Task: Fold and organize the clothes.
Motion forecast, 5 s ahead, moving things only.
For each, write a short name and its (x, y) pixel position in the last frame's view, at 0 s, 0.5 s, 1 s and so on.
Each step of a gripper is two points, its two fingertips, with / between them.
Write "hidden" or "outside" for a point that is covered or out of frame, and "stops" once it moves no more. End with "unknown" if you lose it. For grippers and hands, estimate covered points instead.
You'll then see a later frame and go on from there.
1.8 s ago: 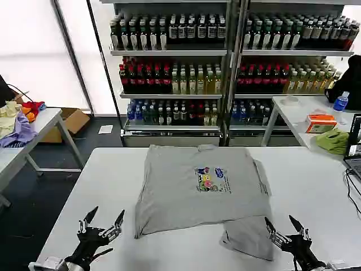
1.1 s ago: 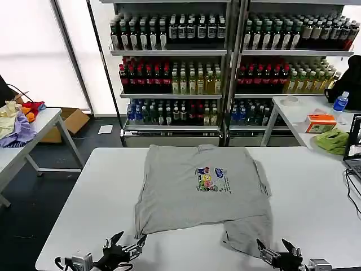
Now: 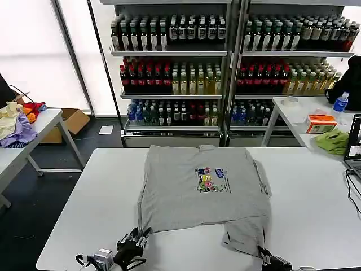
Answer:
gray printed shirt: (204, 193) (203, 193) (199, 204) (197, 204) (196, 192) (197, 188) (197, 187) (197, 187) (197, 187) (195, 198) (195, 209)
robot's left gripper: (147, 233)/(147, 233) (139, 230)/(139, 230) (129, 245)/(130, 245) (128, 235)/(129, 235) (136, 201)/(136, 201) (129, 187)/(147, 190) (122, 204)/(141, 207) (134, 213)/(134, 213) (134, 213)/(134, 213) (127, 226)/(127, 226) (107, 248)/(129, 251)
robot's right gripper: (258, 246)/(258, 246) (255, 241)/(255, 241) (256, 266)/(256, 266) (258, 240)/(258, 240) (258, 192)/(258, 192) (241, 181)/(260, 179) (249, 200)/(269, 199) (257, 215)/(257, 215) (255, 217)/(255, 217) (258, 229)/(258, 229) (252, 246)/(274, 244)

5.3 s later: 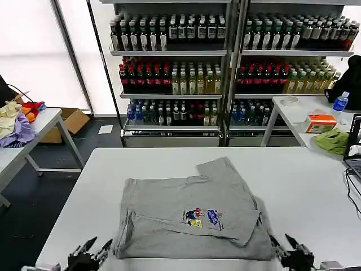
gray printed shirt: (195, 215) (195, 215) (195, 215) (195, 215) (195, 215) (195, 215) (195, 217) (196, 221) (196, 224) stops
robot's left gripper: (92, 233)/(115, 236) (100, 194)/(119, 198) (121, 179)/(137, 183) (125, 178)/(140, 181) (134, 183)/(135, 183) (135, 182)/(136, 182) (131, 171)/(131, 171) (125, 179)/(125, 179) (126, 200)/(126, 200) stops
robot's right gripper: (269, 229)/(292, 228) (263, 185)/(282, 183) (235, 163)/(251, 160) (227, 158)/(227, 158) (222, 160)/(222, 160) (221, 157)/(221, 157) (227, 157)/(227, 157) (243, 178)/(243, 178) (249, 201)/(267, 201) (232, 187)/(245, 187) (223, 186)/(223, 186)

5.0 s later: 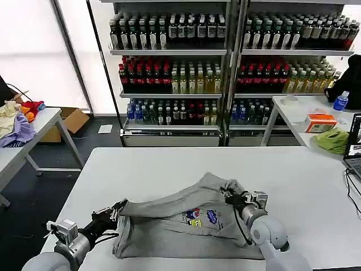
gray printed shirt: (196, 224) (196, 224) (195, 224) (195, 231) (196, 232) (196, 233) (196, 233) (198, 233) (174, 227) (122, 219) (128, 220)
robot's left gripper: (127, 201)/(128, 201) (126, 198)/(126, 198) (122, 196)/(122, 196) (110, 206)/(130, 213) (100, 225)/(121, 230) (104, 227)/(125, 227) (126, 230)/(129, 230) (131, 231)/(131, 231) (111, 211)/(111, 211) (44, 192)/(44, 192) (103, 187)/(103, 187)
robot's right gripper: (223, 186)/(223, 186) (224, 182)/(224, 182) (235, 178)/(235, 178) (237, 208)/(255, 209) (251, 208)/(271, 208) (271, 196)/(292, 196) (273, 197)/(294, 196) (277, 197)/(298, 195) (279, 194)/(300, 193) (280, 194)/(301, 194) (272, 194)/(293, 194)

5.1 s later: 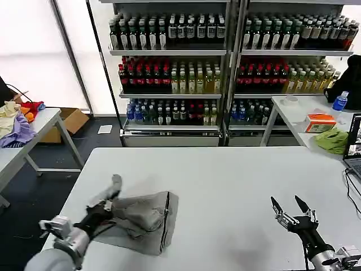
gray printed shirt: (133, 220) (136, 221) (140, 222) (142, 222) (143, 222) (144, 221) (107, 214) (87, 204) (126, 204) (165, 213) (163, 214)
robot's left gripper: (119, 191)/(119, 191) (157, 206)/(174, 209) (141, 192)/(160, 196) (103, 198)/(123, 200) (119, 211)/(119, 211) (121, 212)/(121, 212) (82, 201)/(82, 201) (65, 180)/(65, 180) (156, 193)/(175, 195) (181, 195)/(199, 198) (133, 173)/(152, 172)
robot's right gripper: (272, 195)/(292, 194) (266, 197)/(287, 196) (265, 197)/(285, 196) (265, 201)/(285, 200) (266, 207)/(286, 206) (266, 205)/(287, 205) (268, 203)/(288, 202) (266, 201)/(285, 200) (262, 205)/(282, 204) (238, 205)/(256, 205) (191, 213)/(191, 213)

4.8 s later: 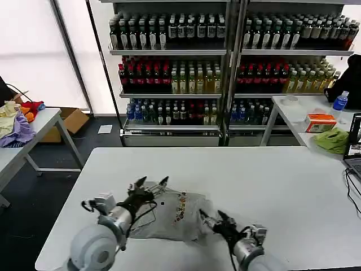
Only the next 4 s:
gray printed shirt: (165, 214) (159, 213) (190, 208) (210, 204) (214, 203) stops
robot's left gripper: (153, 178)/(171, 178) (118, 172)/(137, 169) (111, 173)/(130, 170) (114, 177)/(133, 173) (111, 178)/(130, 174) (114, 183)/(133, 180) (117, 183)/(136, 181) (118, 183)/(137, 183) (121, 181)/(141, 183)
robot's right gripper: (209, 207)/(213, 207) (180, 215)/(180, 215) (208, 200)/(208, 200) (231, 191)/(247, 189) (231, 178)/(249, 175) (209, 184)/(226, 182) (222, 173)/(241, 172) (267, 174)/(288, 174) (296, 185)/(320, 186)

